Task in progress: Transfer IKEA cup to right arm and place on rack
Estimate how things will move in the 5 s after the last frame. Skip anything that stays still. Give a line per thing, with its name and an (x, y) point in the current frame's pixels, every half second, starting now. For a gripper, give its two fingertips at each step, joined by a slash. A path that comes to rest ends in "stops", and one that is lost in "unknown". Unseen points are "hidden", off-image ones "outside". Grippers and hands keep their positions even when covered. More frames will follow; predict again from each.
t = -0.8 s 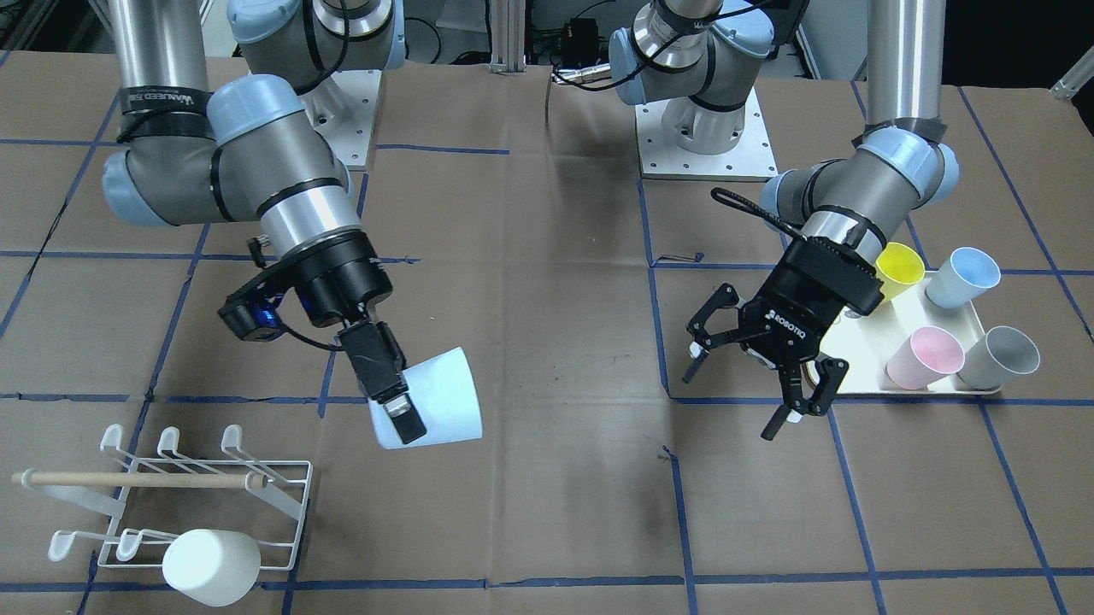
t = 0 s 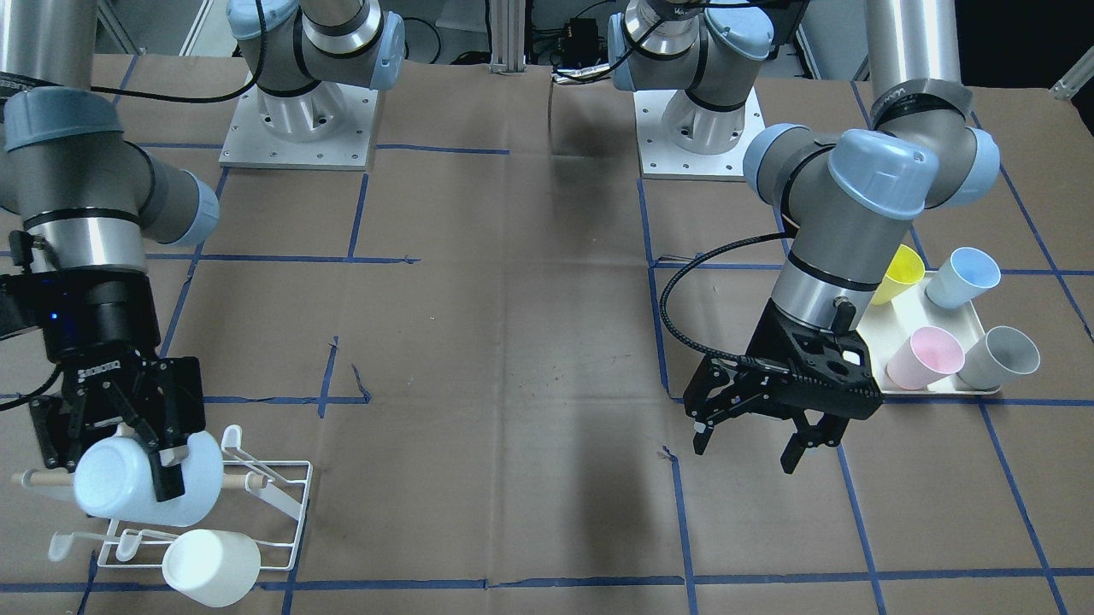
pale blue cup: (147, 478) (92, 508) (37, 537) (9, 553) (13, 552) (41, 550) (69, 549) (79, 549) (84, 550) stops
robot's left gripper: (783, 465)/(703, 448) (790, 359)/(710, 351) (798, 267)/(716, 261) (793, 255)/(713, 249) stops
robot's right gripper: (165, 497)/(103, 512) (43, 548)/outside (8, 580)/outside (12, 571)/outside (16, 570)/outside (53, 567)/outside (73, 560)/outside (70, 556)/outside (69, 527)/outside (98, 435)/(15, 437) (236, 286)/(157, 282)

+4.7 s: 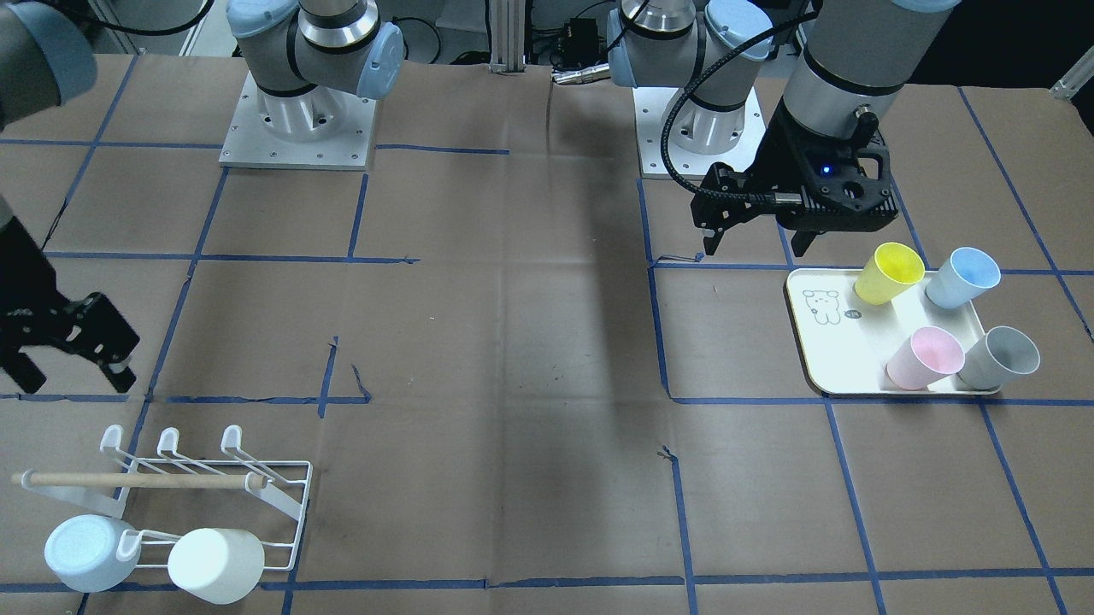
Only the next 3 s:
robot's right gripper: (128, 385)/(45, 386) (285, 255)/(207, 253) (340, 225)/(260, 226) stops

